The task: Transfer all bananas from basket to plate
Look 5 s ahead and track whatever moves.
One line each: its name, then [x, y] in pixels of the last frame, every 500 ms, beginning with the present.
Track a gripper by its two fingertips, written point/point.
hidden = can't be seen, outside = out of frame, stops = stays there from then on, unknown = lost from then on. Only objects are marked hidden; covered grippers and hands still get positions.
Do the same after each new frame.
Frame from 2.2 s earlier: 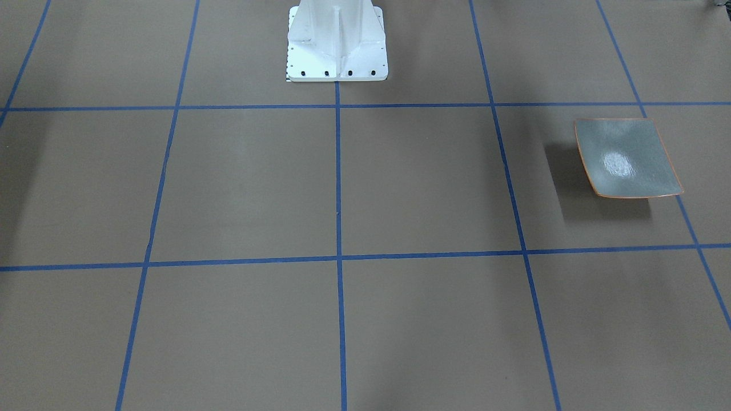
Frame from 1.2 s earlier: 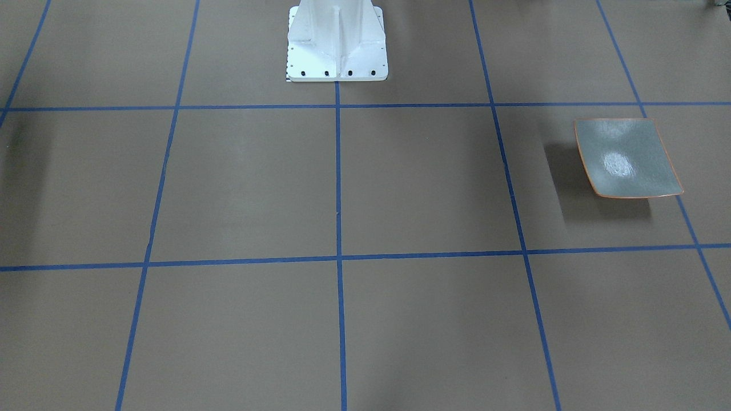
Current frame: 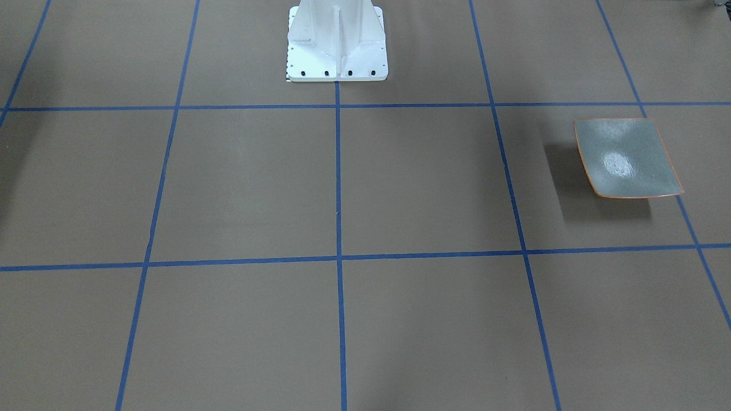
slender yellow banana: hidden hidden hidden hidden hidden hidden hidden hidden hidden [32, 244] [81, 242]
robot's left gripper: outside outside outside outside outside outside outside outside outside outside outside/[707, 186]
robot's right gripper: outside outside outside outside outside outside outside outside outside outside [87, 203]/[59, 211]

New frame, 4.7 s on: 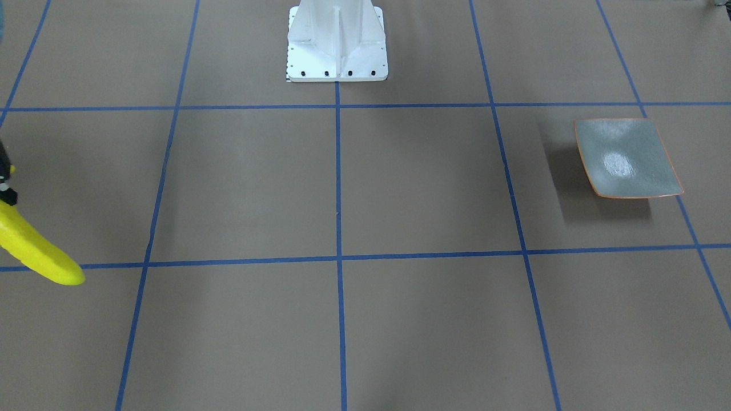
slender yellow banana: [32, 244] [112, 241] [192, 238] [269, 226] [312, 212] [341, 197] [370, 182] [384, 176] [391, 177] [399, 180] [407, 183]
robot's left gripper: outside [726, 214]/[671, 191] [605, 203]/[560, 187] [523, 182]/[485, 181] [484, 184]/[453, 199] [451, 187]/[421, 208] [440, 186]/[410, 207] [422, 178]/[390, 196] [414, 174]/[382, 191] [402, 181]/[386, 188] [406, 186]/[392, 194]
robot's right gripper: [15, 201]/outside [120, 203]/[93, 210] [189, 204]/[163, 211] [260, 194]/[236, 201] [321, 173]/[301, 181] [351, 159]/[334, 167] [361, 153]/[343, 160] [367, 148]/[350, 156] [370, 147]/[352, 155] [372, 145]/[355, 153] [387, 131]/[353, 147]

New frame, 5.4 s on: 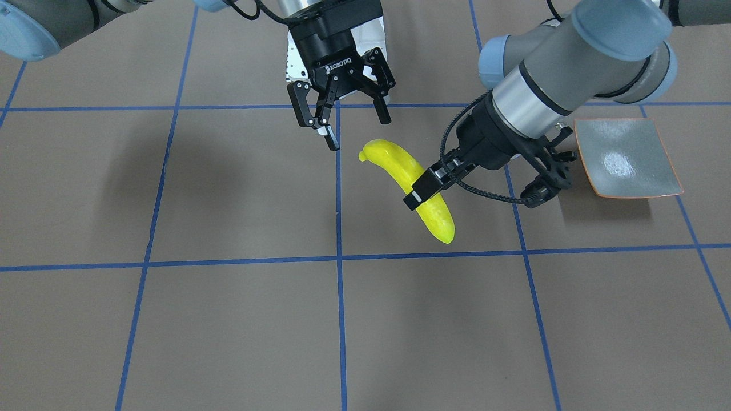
slender yellow banana: [413, 185] [469, 187] [515, 161] [560, 131] [603, 113] [626, 116] [637, 131] [640, 156] [635, 175] [623, 161] [616, 152]
robot's left gripper: [423, 195]/[410, 203] [479, 200]/[468, 208] [527, 172]/[516, 177] [563, 143]/[552, 146] [612, 121]/[602, 120] [632, 124]/[621, 122] [642, 143]/[630, 141] [643, 157]/[631, 156] [647, 163]/[629, 160] [655, 162]/[627, 156] [668, 163]/[640, 155]
robot's right gripper: [385, 127]/[339, 151] [334, 159]/[283, 186] [243, 190]/[185, 217] [143, 217]/[79, 241] [41, 221]/outside outside outside outside outside outside outside

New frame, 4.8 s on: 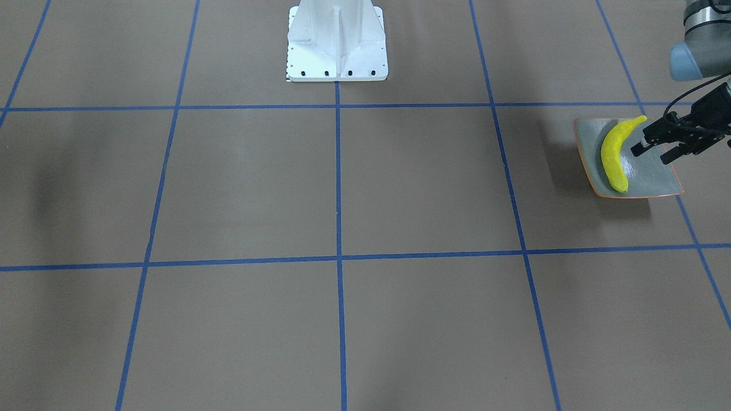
robot's left gripper: [661, 162]/[633, 154] [687, 172]/[654, 160] [699, 179]/[663, 165] stops

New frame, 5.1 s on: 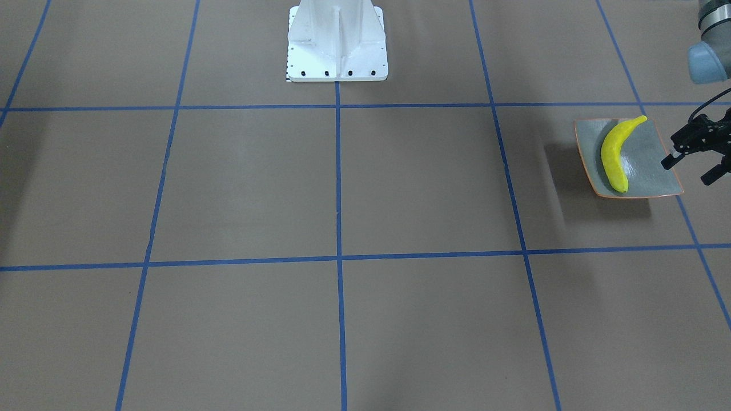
plump yellow banana: hidden hidden hidden hidden [197, 220] [279, 199] [322, 176] [361, 155] [376, 151] [391, 147] [461, 166]
robot's left gripper: [702, 182]/[664, 167] [700, 185]/[662, 170] [681, 201]/[642, 180] [628, 210]/[590, 186] [543, 201]/[506, 173] [470, 178]/[436, 142] [423, 149]/[396, 106] [408, 139]/[384, 94] [403, 135]/[380, 93] [390, 123]/[380, 105] [415, 138]/[405, 122]
robot's right gripper: outside outside outside [76, 229]/[52, 230] [210, 224]/[190, 223] [293, 199]/[273, 199] [344, 171]/[324, 173] [369, 151]/[349, 154] [388, 134]/[368, 139] [397, 138]/[376, 144] [384, 148]/[338, 161]

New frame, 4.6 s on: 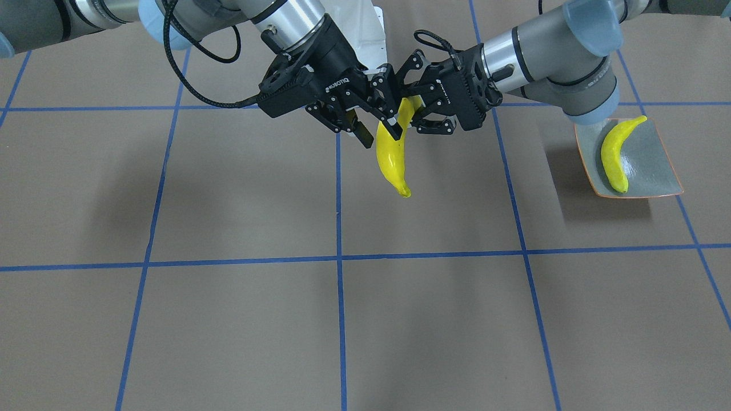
plump yellow banana: [393, 146] [469, 168] [545, 188] [635, 178] [660, 171] [669, 170] [639, 162] [628, 159] stops
robot's left gripper: [390, 124]/[381, 106] [421, 141]/[411, 125] [529, 170]/[518, 159] [609, 165]/[597, 157] [642, 158]/[629, 151] [650, 159]/[637, 152] [669, 158]/[635, 139] [673, 164]/[639, 142] [674, 173]/[638, 149] stops
robot's right gripper: [398, 138]/[374, 145] [377, 153]/[330, 165] [259, 218]/[216, 217] [157, 242]/[108, 237] [59, 238]/[3, 239] [24, 235]/outside [20, 236]/outside outside outside outside outside

